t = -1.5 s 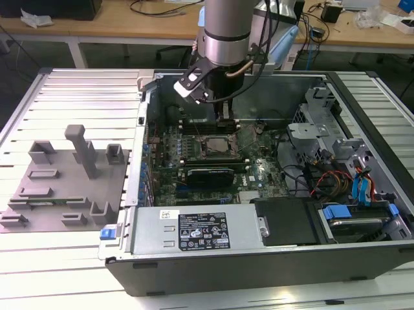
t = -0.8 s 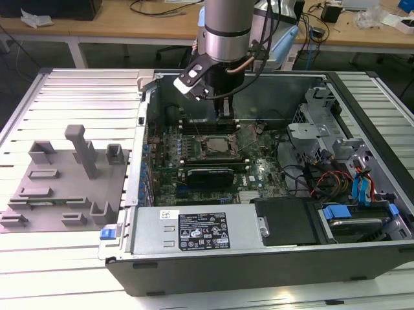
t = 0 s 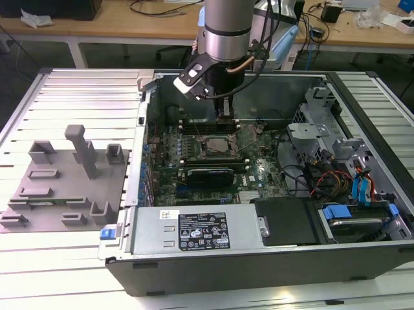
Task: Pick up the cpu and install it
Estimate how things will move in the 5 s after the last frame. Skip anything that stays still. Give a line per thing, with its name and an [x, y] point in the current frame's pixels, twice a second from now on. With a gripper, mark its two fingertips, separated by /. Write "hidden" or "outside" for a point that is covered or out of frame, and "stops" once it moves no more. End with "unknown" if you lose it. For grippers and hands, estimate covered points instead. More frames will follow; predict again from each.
gripper: [220, 129]/[220, 129] [221, 129]/[221, 129] [223, 129]/[223, 129] [227, 130]/[227, 129] [231, 130]/[231, 129] [237, 130]/[237, 130] [244, 130]/[244, 130] [255, 130]/[255, 130] [264, 130]/[263, 130] [263, 133]/[263, 133] [263, 136]/[263, 136]

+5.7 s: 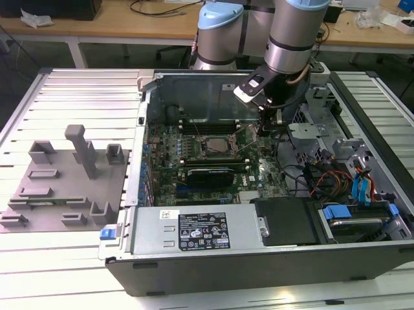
metal CPU socket load plate: [245, 138] [245, 138] [244, 138] [243, 137] [240, 136] [238, 136] [236, 135] [234, 134] [228, 138] [222, 143] [218, 146]
gripper: [262, 136]/[262, 136] [260, 136]/[260, 136] [259, 136]/[259, 136] [257, 136]/[257, 135] [252, 135]/[252, 134] [248, 133]/[248, 133] [243, 133]/[243, 133] [242, 133]/[242, 133] [239, 133]/[239, 133] [237, 133]/[237, 133] [235, 133]/[235, 133]

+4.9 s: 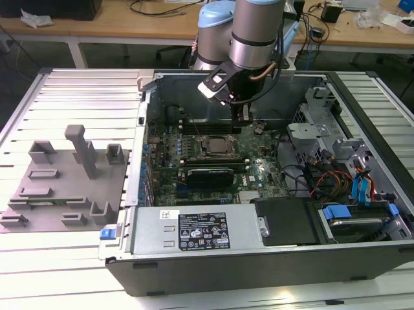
gripper: [235, 133]/[235, 133] [234, 133]/[234, 133] [231, 134]/[231, 134] [227, 136]/[227, 136] [222, 138]/[222, 137] stops

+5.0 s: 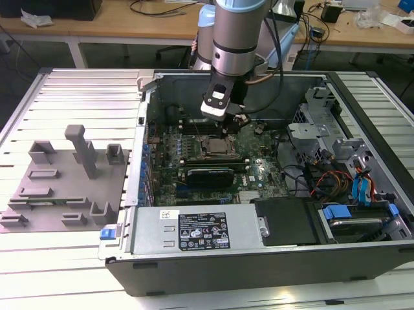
gripper: [222, 138]/[222, 138] [222, 138]/[222, 138] [222, 138]/[222, 138] [222, 138]/[222, 138] [222, 138]/[222, 138] [222, 138]/[222, 138] [222, 138]/[222, 138] [220, 138]/[220, 138] [215, 139]/[215, 139] [211, 141]/[211, 141] [208, 143]/[208, 143]

